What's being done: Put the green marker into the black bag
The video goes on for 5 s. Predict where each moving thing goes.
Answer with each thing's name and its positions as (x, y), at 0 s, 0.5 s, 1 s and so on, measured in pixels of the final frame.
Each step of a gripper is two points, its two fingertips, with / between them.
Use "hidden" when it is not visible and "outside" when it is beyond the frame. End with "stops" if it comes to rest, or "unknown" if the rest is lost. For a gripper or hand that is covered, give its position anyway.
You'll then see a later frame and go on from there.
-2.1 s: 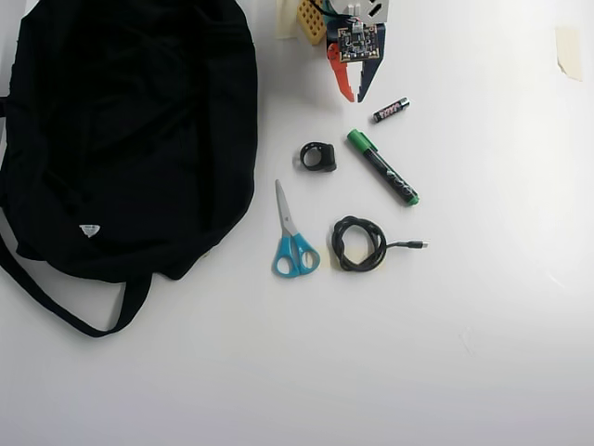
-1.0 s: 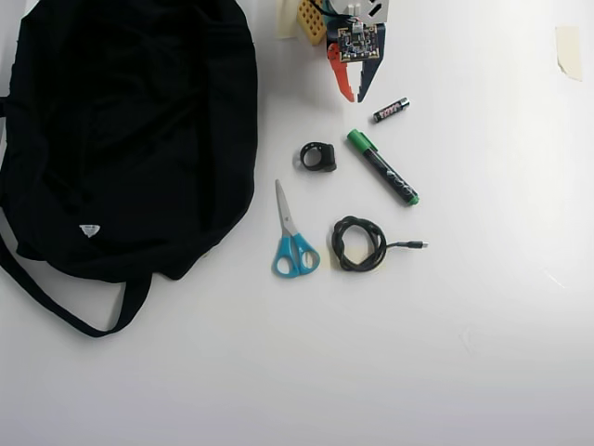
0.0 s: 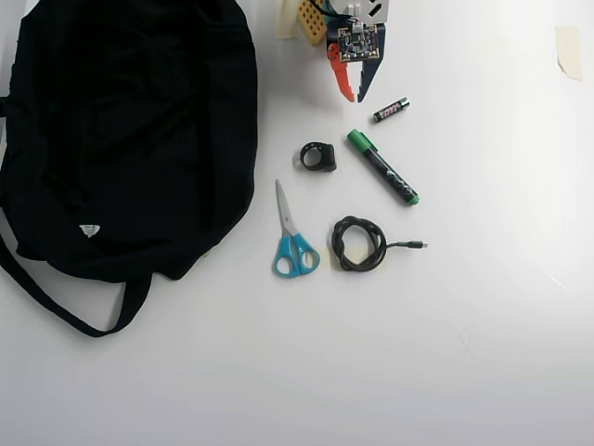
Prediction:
gripper: (366, 101)/(366, 102) (365, 102)/(365, 102) (376, 122)/(376, 122) (400, 137)/(400, 137) (427, 159)/(427, 159) (417, 199)/(416, 199) (379, 264)/(379, 264) (373, 266)/(373, 266) (389, 202)/(389, 202) (380, 156)/(380, 156) (386, 144)/(385, 145)

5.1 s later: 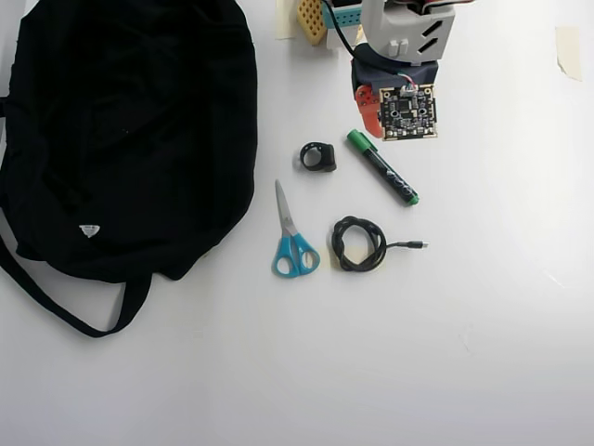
green marker: (383, 167) (383, 167) (383, 167) (383, 167) (383, 167) (383, 167) (385, 166) (387, 165) (389, 164) (391, 163) (398, 153)
gripper: (391, 141)/(391, 141) (400, 135)/(400, 135) (397, 126)/(397, 126) (402, 150)/(401, 152) (396, 152)/(382, 175) (404, 148)/(390, 174) (409, 167)/(396, 190) (406, 166)/(396, 184) (406, 167)/(400, 177) (405, 165)/(402, 169) (413, 161)/(410, 166)

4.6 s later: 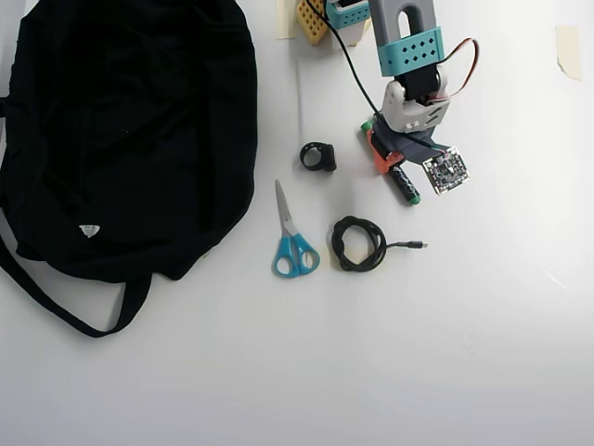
green marker: (391, 163) (400, 150) (399, 135) (353, 103) (287, 87) (194, 59) (122, 74) (133, 89) stops
gripper: (405, 165)/(402, 169) (416, 161)/(413, 167) (413, 142)/(409, 147) (368, 121)/(363, 126) (313, 111)/(306, 113) (228, 93)/(221, 91) (142, 123)/(137, 119) (170, 93)/(148, 79) (332, 93)/(332, 93) (353, 90)/(353, 90) (355, 95)/(354, 95)

